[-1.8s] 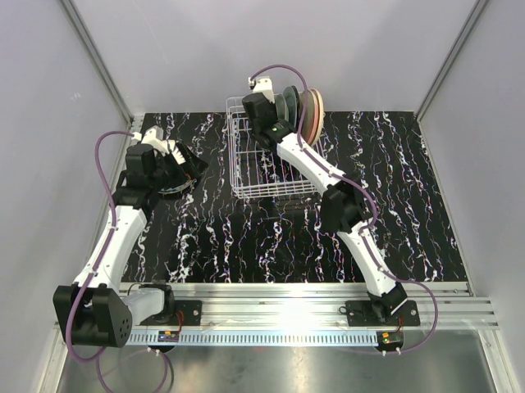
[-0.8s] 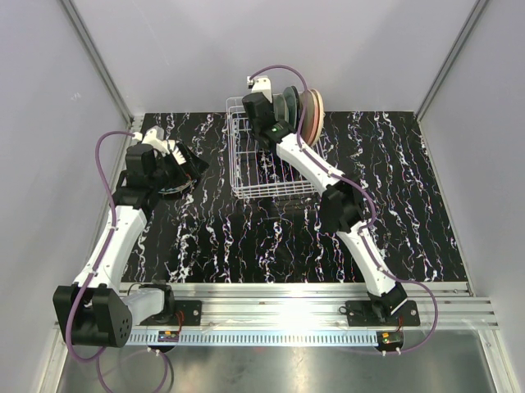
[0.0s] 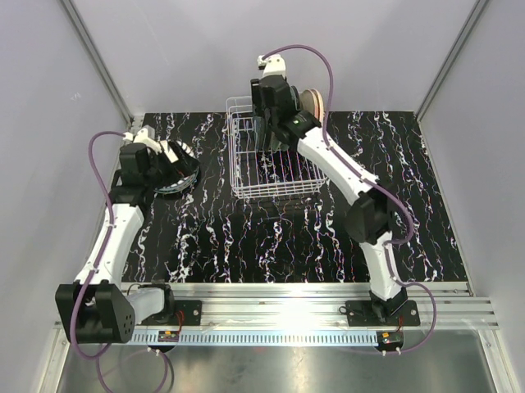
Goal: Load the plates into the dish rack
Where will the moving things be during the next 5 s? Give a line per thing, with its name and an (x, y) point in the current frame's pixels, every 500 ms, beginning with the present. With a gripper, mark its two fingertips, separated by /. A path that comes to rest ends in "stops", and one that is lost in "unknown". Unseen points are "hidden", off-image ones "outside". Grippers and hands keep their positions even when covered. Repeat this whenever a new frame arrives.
robot's left gripper: (175, 173)/(197, 162) (148, 181)/(169, 164) (138, 194)/(158, 175) (135, 202)/(149, 185) (138, 203)/(151, 187) (144, 202)/(154, 191) (141, 192)/(153, 180) (144, 189)/(157, 175) (148, 196)/(156, 187) (147, 198)/(152, 194) (149, 200)/(149, 200)
robot's right gripper: (258, 101)/(271, 99) (270, 141)/(285, 137) (298, 156)/(312, 155) (295, 156)/(309, 155) stops

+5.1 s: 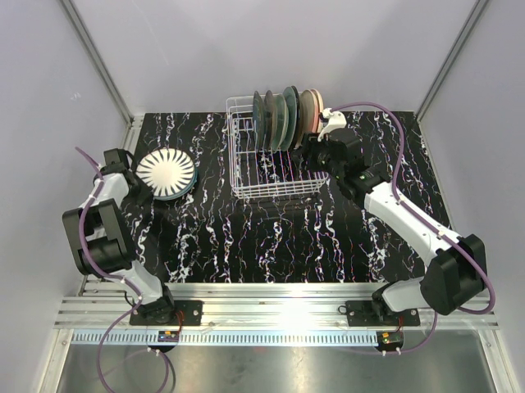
white plate with dark radial stripes: (166, 173) (167, 173) (167, 173) (169, 172) (172, 172) (173, 176) (173, 181) stops
white watermelon-pattern plate: (167, 174) (167, 174) (167, 174) (171, 174) (175, 174) (176, 178) (177, 182) stops
teal-rimmed plate with lettering: (169, 176) (169, 176) (169, 176) (174, 175) (178, 175) (179, 179) (180, 183) stops
robot's left gripper: (148, 202)/(151, 200) (145, 199)/(163, 180) (151, 203)/(168, 184) (156, 194)/(160, 189) (156, 193)/(156, 193) (155, 196)/(155, 196) (150, 203)/(153, 199) (140, 202)/(150, 194) (184, 171)/(190, 171) (199, 176)/(206, 177) (198, 179)/(205, 179)

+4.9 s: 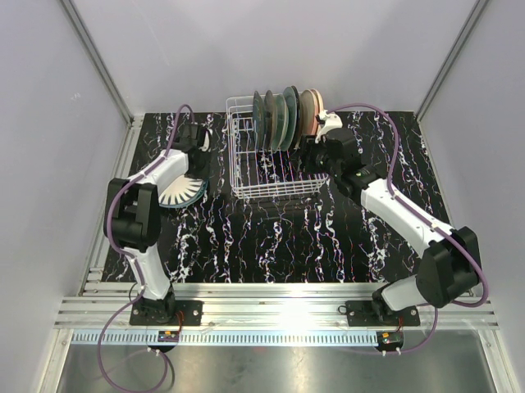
white plate with dark radial stripes: (175, 181) (175, 181) (174, 181) (174, 181) (175, 180) (176, 178) (176, 178) (173, 178) (173, 177) (180, 176) (185, 172)
robot's left gripper: (198, 178)/(205, 179) (199, 181)/(204, 181) (200, 183)/(203, 183) (202, 183)/(202, 183) (201, 171)/(201, 171) (202, 163)/(202, 163) (192, 153)/(192, 153) (185, 152)/(185, 152) stops
robot's right gripper: (291, 159)/(304, 158) (290, 159)/(304, 159) (290, 159)/(304, 159) (290, 160)/(304, 159) (287, 161)/(300, 160) (255, 168)/(266, 164) (212, 186)/(224, 180) (191, 182)/(206, 175) (189, 185)/(203, 176) (188, 194)/(203, 182) (186, 182)/(196, 176)

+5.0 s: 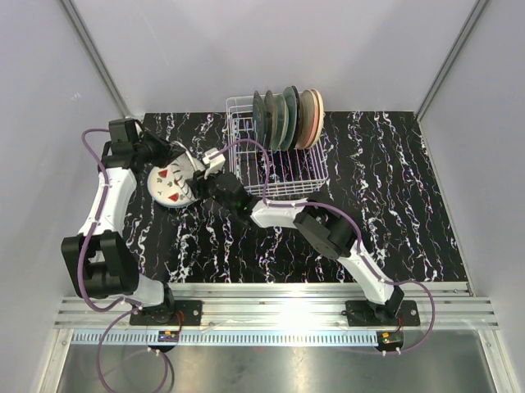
white plate with dark radial stripes: (185, 172) (185, 171) (191, 165) (217, 133) (234, 104) (250, 93) hidden hidden hidden hidden hidden
robot's left gripper: (183, 149)/(183, 149) (178, 152)/(184, 139) (156, 138)/(174, 121) (138, 151)/(161, 134) (136, 168)/(162, 153) (142, 174)/(168, 159) (145, 174)/(170, 160) (148, 174)/(173, 161) (149, 175)/(174, 161) stops
robot's right gripper: (187, 181)/(196, 176) (196, 176)/(198, 175) (200, 172)/(203, 171) (227, 134)/(230, 134) (245, 107)/(248, 106) (259, 100)/(262, 99) (257, 117)/(259, 116) (257, 119)/(259, 119) (255, 128)/(258, 128) (251, 129)/(255, 128) (248, 129)/(257, 129)

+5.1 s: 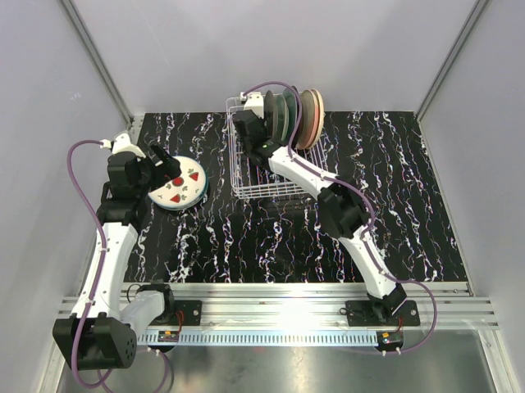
robot's left gripper: (152, 174)/(177, 161) (150, 175)/(175, 161) (139, 182)/(162, 165) (136, 195)/(158, 177) (142, 208)/(160, 193) (146, 209)/(157, 199) (152, 200)/(153, 199) (147, 195)/(148, 194) (153, 192)/(153, 191) (155, 186)/(156, 185) (153, 184)/(154, 184)
robot's right gripper: (247, 128)/(258, 128) (258, 124)/(270, 123) (261, 129)/(276, 128) (269, 152)/(281, 150) (287, 164)/(294, 163) (286, 162)/(293, 161) (286, 162)/(293, 161) (282, 165)/(290, 164) (252, 179)/(261, 178) (214, 183)/(225, 183) (206, 187)/(219, 190)

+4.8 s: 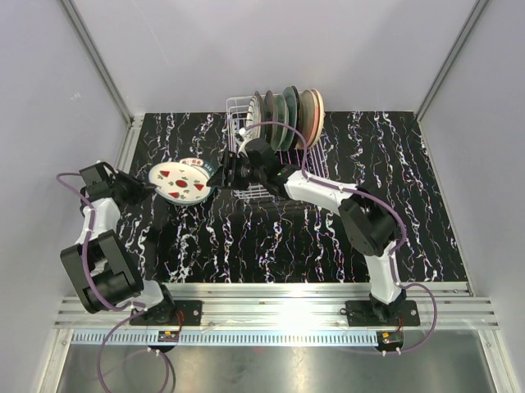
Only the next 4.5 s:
robot's left gripper: (154, 186)/(154, 185) (153, 184)/(153, 183) (153, 184)/(153, 183) (154, 185)/(155, 184) (154, 185)/(155, 184) (155, 184)/(156, 184) (156, 183)/(156, 183) (158, 184)/(158, 183) (159, 186)/(160, 186) (163, 197)/(163, 196)
robot's right gripper: (208, 185)/(220, 186) (202, 190)/(215, 194) (194, 190)/(209, 197) (188, 192)/(205, 200) (186, 191)/(203, 203) (184, 187)/(202, 202) (199, 199)/(217, 216) (198, 195)/(215, 213) (194, 194)/(210, 208) (197, 197)/(209, 208)

